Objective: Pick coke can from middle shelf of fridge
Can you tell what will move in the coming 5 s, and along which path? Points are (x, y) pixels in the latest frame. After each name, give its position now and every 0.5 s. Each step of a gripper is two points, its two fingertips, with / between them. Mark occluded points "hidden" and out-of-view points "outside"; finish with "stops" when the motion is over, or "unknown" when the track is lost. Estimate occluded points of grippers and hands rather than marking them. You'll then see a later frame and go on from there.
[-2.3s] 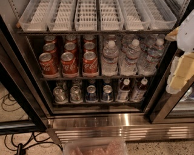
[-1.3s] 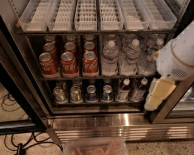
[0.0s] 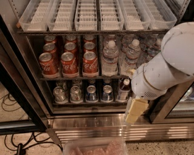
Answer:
robot gripper with yellow fingers: (127, 72)/(128, 124) (117, 74)/(110, 125) (106, 76)/(92, 126) (100, 77)/(79, 127) (101, 79)/(77, 126) (98, 83)/(69, 124) (93, 83)/(60, 121) (91, 79)/(54, 113) (92, 76)/(51, 103) (97, 71)/(54, 95) (97, 69)/(57, 90)

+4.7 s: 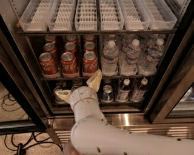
robot gripper with yellow fingers: (99, 70)/(55, 92) (95, 69)/(58, 89) (90, 69)/(59, 85) (88, 69)/(53, 87) (82, 69)/(49, 87) (80, 65)/(48, 81) (79, 61)/(48, 76) (79, 59)/(52, 71) (79, 59)/(55, 69) stops

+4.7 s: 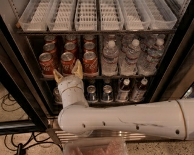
red Coca-Cola can: (72, 53) (72, 53) (72, 53) (72, 53) (72, 53) (72, 53) (72, 53) (72, 53) (71, 54) (71, 55) (70, 61)
red Coca-Cola can: (72, 45) (72, 45) (72, 45) (72, 45) (72, 45) (72, 45) (72, 45) (72, 45) (72, 45) (72, 46) (72, 51)
robot gripper with yellow fingers: (78, 60)/(55, 70) (79, 58)/(55, 68) (79, 56)/(56, 65) (80, 56)/(57, 65) (79, 57)/(59, 65) (77, 58)/(59, 65) (77, 58)/(59, 65) (76, 58)/(58, 66) (75, 58)/(57, 65) (75, 57)/(56, 66) (77, 61)/(57, 69)

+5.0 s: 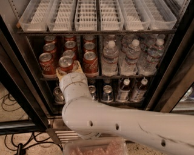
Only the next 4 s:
red Coca-Cola can: (67, 67) (78, 70) (87, 76) (91, 83) (90, 84) (91, 82) (90, 82) (87, 83) (83, 84)
robot gripper with yellow fingers: (77, 61)/(57, 69) (87, 65)/(67, 73) (95, 70)/(77, 79) (99, 75)/(81, 84) (98, 75)/(80, 85) (98, 72)/(81, 84) (97, 72)/(80, 84) (94, 72)/(78, 86) (89, 72)/(74, 88)

